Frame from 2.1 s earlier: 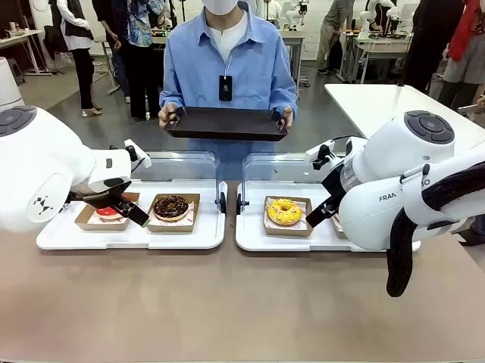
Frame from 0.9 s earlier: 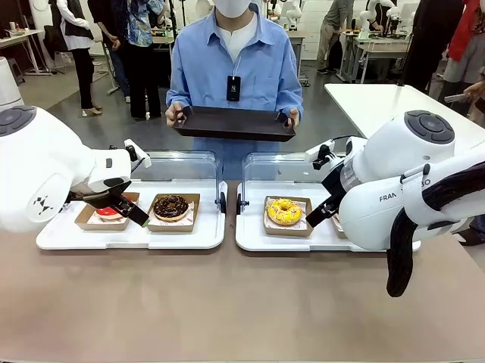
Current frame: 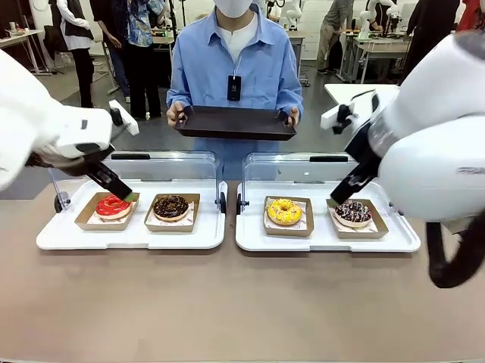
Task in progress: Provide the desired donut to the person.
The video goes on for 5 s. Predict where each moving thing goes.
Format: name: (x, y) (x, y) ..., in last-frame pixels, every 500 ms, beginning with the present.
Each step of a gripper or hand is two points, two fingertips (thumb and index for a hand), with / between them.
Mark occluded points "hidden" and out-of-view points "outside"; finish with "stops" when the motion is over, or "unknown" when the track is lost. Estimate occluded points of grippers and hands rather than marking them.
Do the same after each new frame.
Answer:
black serving tray: (235, 123) (236, 122) (236, 122) (236, 123) (236, 123) (236, 123) (235, 122) (235, 120) (240, 118) (243, 117) (244, 114)
hand on the left: (182, 114)/(174, 123) (183, 113)/(174, 123) (183, 113)/(174, 123) (183, 114)/(175, 123) (183, 115)/(175, 124) (184, 115)/(175, 124) (184, 114)/(175, 123) (182, 112)/(175, 121) (179, 106)/(180, 119) (166, 98)/(161, 113) (170, 113)/(163, 129)
robot's left gripper: (132, 202)/(108, 181) (94, 177)/(68, 150) (99, 183)/(74, 157) (70, 151)/(53, 134) (11, 128)/(25, 116) outside/(7, 144) outside/(5, 151) outside/(5, 152) stops
robot's right gripper: (358, 182)/(331, 204) (416, 166)/(382, 192) (410, 169)/(377, 195) (424, 127)/(412, 138) (482, 107)/outside outside outside stops

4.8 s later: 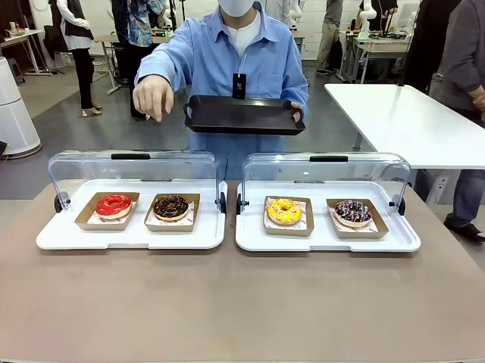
black serving tray: (245, 115) (242, 113) (237, 114) (235, 117) (234, 118) (238, 116) (242, 115) stops
hand on the left: (169, 111)/(160, 121) (172, 116)/(167, 142) (167, 118)/(164, 144) (167, 120)/(166, 146) (167, 120)/(167, 146) (170, 117)/(168, 143) (176, 115)/(174, 140) (176, 114)/(173, 139) (174, 116)/(171, 141) stops
robot's left gripper: outside/(5, 152) outside/(5, 152) outside/(5, 152) outside/(5, 152) outside/(5, 153) outside/(17, 150) (71, 208)/(93, 180) (119, 227)/(132, 199) (131, 226)/(144, 201) (131, 227)/(143, 202) (133, 230)/(145, 205)

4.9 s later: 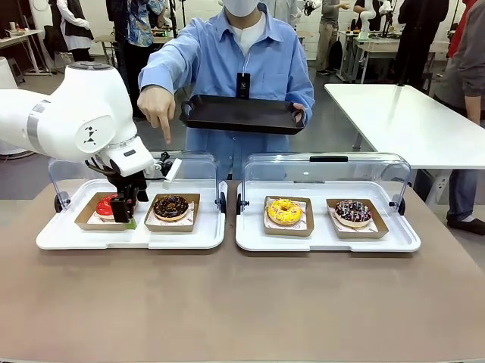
chocolate donut in cardboard box: (172, 212) (172, 212) (172, 212) (172, 212) (171, 212) (172, 215) (171, 216) (163, 205) (148, 175) (142, 148) (142, 142)
black serving tray: (242, 114) (242, 114) (242, 114) (242, 113) (242, 113) (242, 113) (242, 115) (239, 118) (239, 117) (236, 114) (233, 124)
hand on the left: (171, 117)/(168, 143) (171, 119)/(168, 144) (170, 118)/(168, 143) (170, 117)/(168, 142) (169, 118)/(167, 143) (168, 117)/(167, 140) (174, 110)/(172, 128) (183, 103)/(179, 117) (186, 102)/(180, 116) (181, 101)/(175, 113) (172, 110)/(164, 122)
robot's left gripper: (132, 228)/(144, 203) (140, 233)/(152, 210) (143, 243)/(155, 220) (145, 242)/(154, 226) (147, 240)/(153, 230) (150, 236)/(151, 234) (151, 234)/(151, 234) (142, 217)/(142, 217) (118, 196)/(118, 195) (112, 151)/(112, 151) (113, 151)/(114, 151)

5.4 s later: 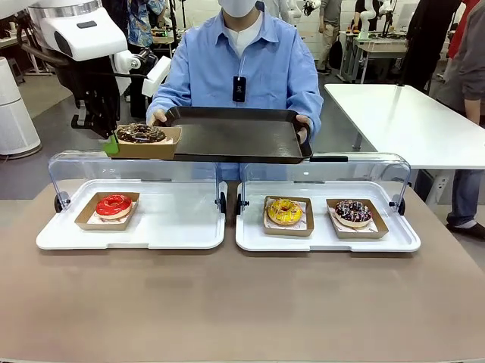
chocolate donut in cardboard box: (143, 141) (143, 141) (144, 141) (148, 132) (162, 100) (172, 110) (178, 116) (182, 123) (182, 127) stops
robot's left gripper: (113, 151)/(114, 151) (113, 151)/(114, 151) (113, 151)/(114, 151) (117, 143)/(117, 143) (139, 105)/(139, 104) (152, 116)/(152, 116) (157, 123)/(157, 122) (163, 130)/(163, 129) (160, 133)/(163, 128) (156, 134)/(164, 121) (153, 133)/(163, 116)

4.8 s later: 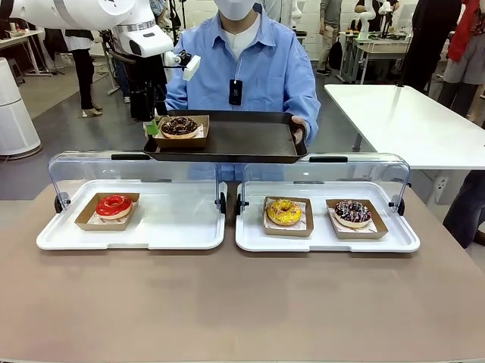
chocolate donut in cardboard box: (181, 131) (180, 130) (180, 130) (179, 129) (181, 129) (190, 116) (197, 118) (199, 123) (196, 121) (194, 119) (192, 118)
black serving tray: (225, 137) (224, 135) (224, 135) (224, 134) (225, 133) (233, 120) (233, 122) (234, 126) (232, 124) (229, 122) (227, 121)
hand on the left: (155, 120)/(152, 136) (155, 119)/(152, 135) (155, 119)/(152, 135) (155, 118)/(152, 134) (159, 116)/(152, 133) (168, 105)/(162, 120) (177, 108)/(171, 123) (180, 113)/(176, 126) (179, 113)/(174, 125) stops
hand on the right: (293, 119)/(297, 138) (292, 117)/(296, 137) (290, 116)/(295, 136) (289, 115)/(294, 135) (291, 115)/(296, 134) (293, 104)/(298, 121) (289, 108)/(293, 123) (286, 112)/(290, 126) (291, 110)/(289, 131) (294, 102)/(293, 122) (291, 83)/(310, 80)
robot's left gripper: (154, 134)/(164, 117) (150, 135)/(161, 118) (151, 135)/(162, 118) (151, 135)/(162, 118) (136, 102)/(145, 85) (32, 110)/(57, 94) outside/(14, 108) outside/(5, 120) outside/(7, 125) stops

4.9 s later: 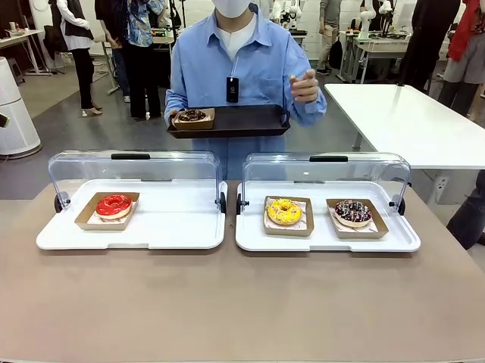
chocolate donut in cardboard box: (193, 119) (189, 115) (187, 116) (185, 117) (182, 119) (183, 119) (191, 119) (196, 117) stops
black serving tray: (228, 122) (224, 118) (222, 119) (219, 121) (217, 123) (218, 123) (225, 123) stops
hand on the left: (176, 112)/(171, 124) (174, 110)/(167, 120) (172, 110)/(166, 121) (169, 110)/(163, 122) (167, 111)/(161, 123) (168, 112)/(162, 124) (175, 111)/(169, 123) (179, 108)/(174, 121) stops
hand on the right: (293, 78)/(311, 73) (287, 105)/(303, 110) (285, 118)/(291, 141) (280, 121)/(285, 148) (278, 121)/(283, 148) (277, 120)/(283, 146) (282, 117)/(286, 143) (286, 116)/(289, 141) (284, 114)/(288, 140) (280, 112)/(284, 137) (280, 113)/(283, 138)
robot's right gripper: outside outside outside outside (419, 133)/(420, 151) (365, 140)/(362, 166) (361, 172)/(362, 196) (361, 173)/(363, 196) (357, 176)/(360, 200) (313, 196)/(316, 218) (307, 193)/(309, 213)

